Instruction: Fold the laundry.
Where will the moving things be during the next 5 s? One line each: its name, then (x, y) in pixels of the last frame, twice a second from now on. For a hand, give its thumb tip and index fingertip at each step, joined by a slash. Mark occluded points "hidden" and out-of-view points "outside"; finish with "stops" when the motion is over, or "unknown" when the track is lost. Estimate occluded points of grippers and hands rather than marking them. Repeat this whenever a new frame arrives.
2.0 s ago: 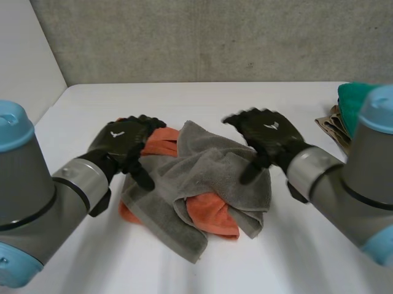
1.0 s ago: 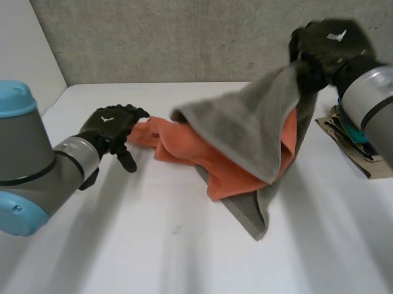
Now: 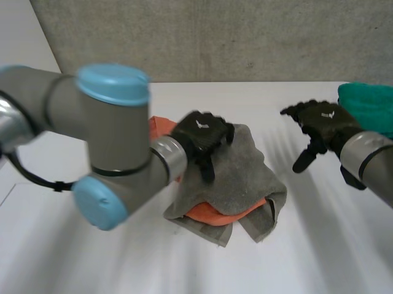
gray towel: (227, 184) (210, 152) (136, 112) (81, 90) (52, 94) (61, 115) (65, 126) (65, 129) (72, 132) stops
orange towel: (195, 170) (185, 158) (139, 155) (112, 153) (114, 152) (115, 152) (117, 153) (155, 164) (249, 193) (239, 207) (243, 185)
left robot hand: (209, 179)/(230, 141) (186, 86)/(195, 67) outside outside outside (82, 115)/(89, 71) (103, 126)/(113, 97) (148, 137)/(160, 118) (208, 136)/(220, 105) (144, 170)/(161, 119) (154, 150)/(169, 98)
right robot hand: (297, 169)/(281, 113) (303, 181)/(290, 127) (296, 187)/(280, 135) (292, 192)/(275, 141) (293, 196)/(277, 145) (293, 199)/(275, 148) (295, 200)/(277, 149) (303, 192)/(285, 141) (317, 173)/(299, 121) (295, 209)/(262, 158) (295, 157)/(269, 119)

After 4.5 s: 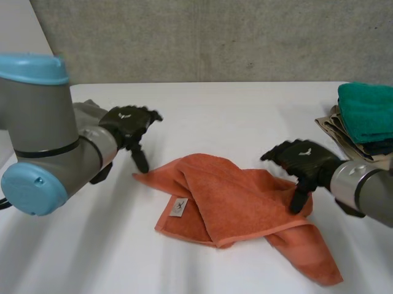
orange towel: (239, 207) (243, 185) (246, 162) (249, 140) (241, 153) (233, 167) (224, 171) (210, 136) (198, 116) (201, 149) (202, 156)
left robot hand: (144, 170)/(161, 119) (154, 150)/(169, 98) (163, 131)/(177, 76) (173, 112)/(185, 54) (166, 134)/(180, 78) (159, 155)/(176, 103) (151, 162)/(168, 116) (134, 113)/(145, 85) (123, 91)/(130, 74) (138, 177)/(152, 143) (111, 191)/(129, 150)
right robot hand: (295, 209)/(262, 158) (295, 157)/(269, 119) (295, 105)/(277, 79) (295, 53)/(285, 40) (293, 101)/(274, 77) (292, 148)/(263, 114) (288, 174)/(254, 134) (273, 114)/(252, 87) (265, 83)/(254, 64) (289, 166)/(273, 141) (292, 167)/(256, 138)

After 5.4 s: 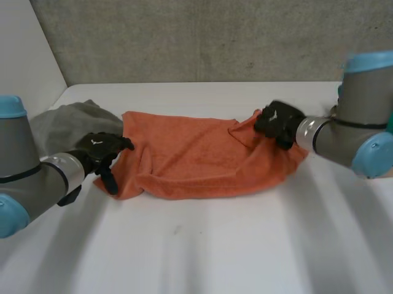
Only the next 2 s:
orange towel: (204, 156) (230, 113) (209, 134) (205, 88) (193, 36)
left robot hand: (114, 192)/(133, 148) (140, 184)/(149, 167) (63, 72)/(65, 60) (84, 37)/(88, 29) (74, 36)/(79, 26)
right robot hand: (281, 145)/(258, 131) (338, 44)/(330, 21) (360, 122)/(343, 104) (328, 49)/(316, 31) (325, 42)/(319, 21)

